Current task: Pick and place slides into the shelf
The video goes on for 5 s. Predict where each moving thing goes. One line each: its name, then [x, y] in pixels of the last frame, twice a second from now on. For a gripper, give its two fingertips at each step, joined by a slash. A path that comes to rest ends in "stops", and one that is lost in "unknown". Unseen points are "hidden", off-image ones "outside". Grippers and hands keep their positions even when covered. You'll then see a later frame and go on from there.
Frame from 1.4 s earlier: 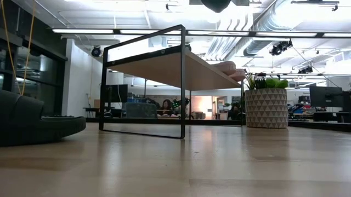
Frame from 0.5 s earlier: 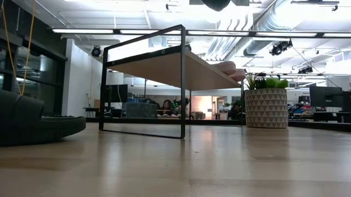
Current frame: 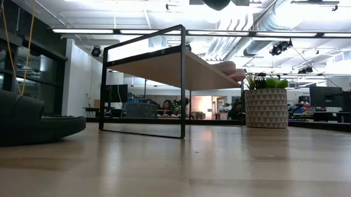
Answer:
black slide sandal: [217, 2] [215, 2] [214, 2] [211, 3] [203, 6] [195, 8] [188, 10] [190, 14] [192, 14] [194, 11] [196, 11]
robot's left gripper: outside outside outside outside outside outside [172, 0]/[171, 3] [174, 6]/[173, 8] [175, 6]/[173, 9] [179, 1]/[178, 3] [180, 1]/[180, 3]
robot's right gripper: outside outside outside outside outside outside outside outside/[223, 0] outside/[225, 1] outside/[225, 5] outside/[221, 7]

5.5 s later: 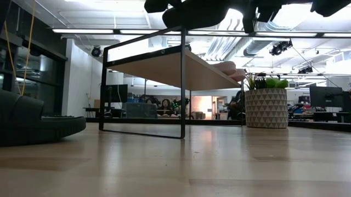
black slide sandal: [196, 11] [196, 9] [197, 8] [198, 9] [195, 23] [191, 35] [185, 43] [187, 45] [193, 48] [196, 49] [200, 52]
robot's left gripper: [180, 1]/[180, 3] [181, 1]/[180, 3] outside/[177, 6] outside outside outside outside outside stops
robot's right gripper: outside/[220, 4] outside/[220, 2] outside/[221, 2] [223, 2]/[222, 4] [224, 12]/[224, 15] [227, 24]/[227, 27] [210, 35]/[211, 37] [208, 37]/[208, 39] [213, 39]/[214, 41] [218, 41]/[219, 43] [222, 47]/[223, 50]

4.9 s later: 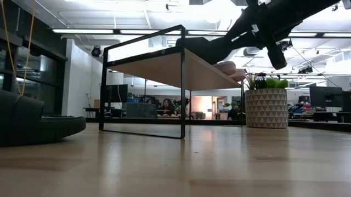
black slide sandal: [200, 51] [202, 54] [203, 56] stops
robot's right gripper: [221, 45]/[222, 48] [223, 49]/[225, 52] [225, 52]/[226, 55] [223, 53]/[226, 58] [224, 53]/[226, 58] [224, 52]/[230, 64] [234, 52]/[240, 63] [251, 31]/[257, 42] [255, 0]/[259, 14] [261, 15]/[265, 28] [264, 10]/[267, 24]

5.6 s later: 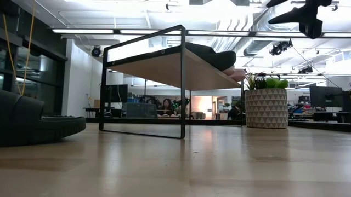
black slide sandal: [26, 121] [26, 121] [26, 121] [26, 121] [26, 121] [28, 121] [34, 121] [34, 121] [34, 81] [46, 25] hidden
robot's left gripper: [21, 7]/outside [32, 16]/outside [7, 31]/outside outside [2, 61]/outside [21, 79]/outside [9, 80]/[7, 81] [9, 79]/[7, 80] [13, 28]/[12, 28] outside outside
robot's right gripper: [267, 8]/[269, 22] [265, 6]/[267, 20] [263, 7]/[266, 21] [263, 11]/[267, 24] [263, 13]/[266, 25] [263, 13]/[266, 25] [262, 13]/[266, 26] [263, 15]/[267, 27] [264, 17]/[268, 29] [265, 12]/[269, 26] outside

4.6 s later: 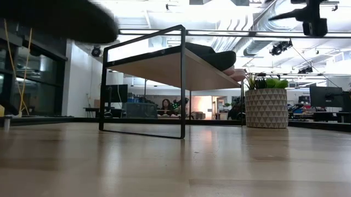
robot's right gripper: [265, 5]/[268, 20] outside outside outside outside outside outside outside outside outside outside

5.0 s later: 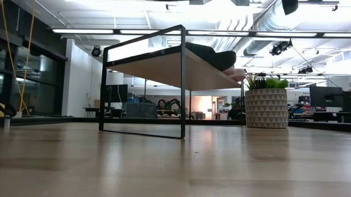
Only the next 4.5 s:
black slide sandal: hidden hidden hidden [175, 10] [174, 24] [172, 35] [171, 41] [168, 46] stops
robot's right gripper: outside outside outside [212, 8]/[212, 10] [210, 23]/[211, 25] [207, 37]/[208, 38] [208, 39]/[208, 41] [204, 44]/[204, 46] [203, 45]/[204, 49] [201, 43]/[205, 53]

